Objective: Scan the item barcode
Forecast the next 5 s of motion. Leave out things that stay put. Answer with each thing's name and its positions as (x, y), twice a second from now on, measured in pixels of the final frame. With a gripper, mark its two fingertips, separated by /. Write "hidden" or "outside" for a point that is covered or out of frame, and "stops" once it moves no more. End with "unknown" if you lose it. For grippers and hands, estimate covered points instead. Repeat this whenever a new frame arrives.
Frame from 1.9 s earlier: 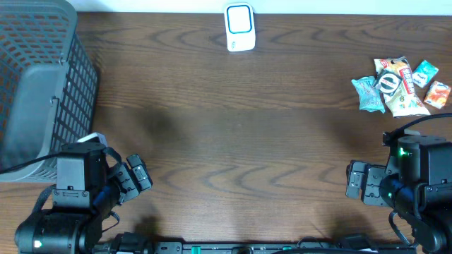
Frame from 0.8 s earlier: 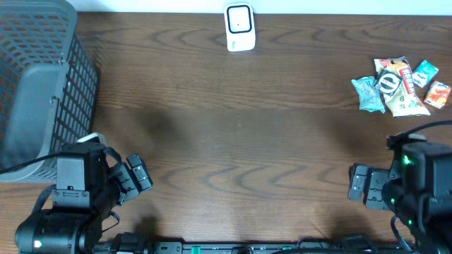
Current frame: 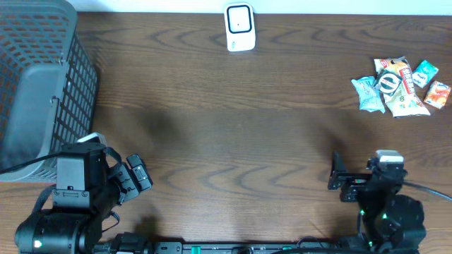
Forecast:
robot's right gripper: (335, 151)/(377, 151) (325, 147)/(365, 143) (319, 143)/(358, 138) (317, 146)/(355, 142) (328, 143)/(367, 143) stops

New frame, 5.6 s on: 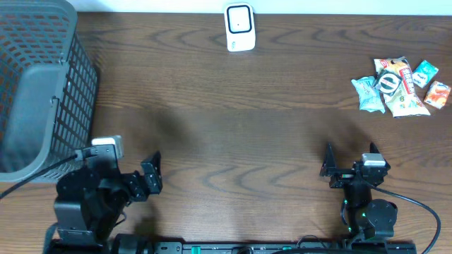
robot's left gripper: (118, 154)/(158, 153) (129, 155)/(167, 157) (132, 148)/(169, 152) (130, 141)/(166, 145) (123, 139)/(159, 139) (124, 145)/(160, 144) stops

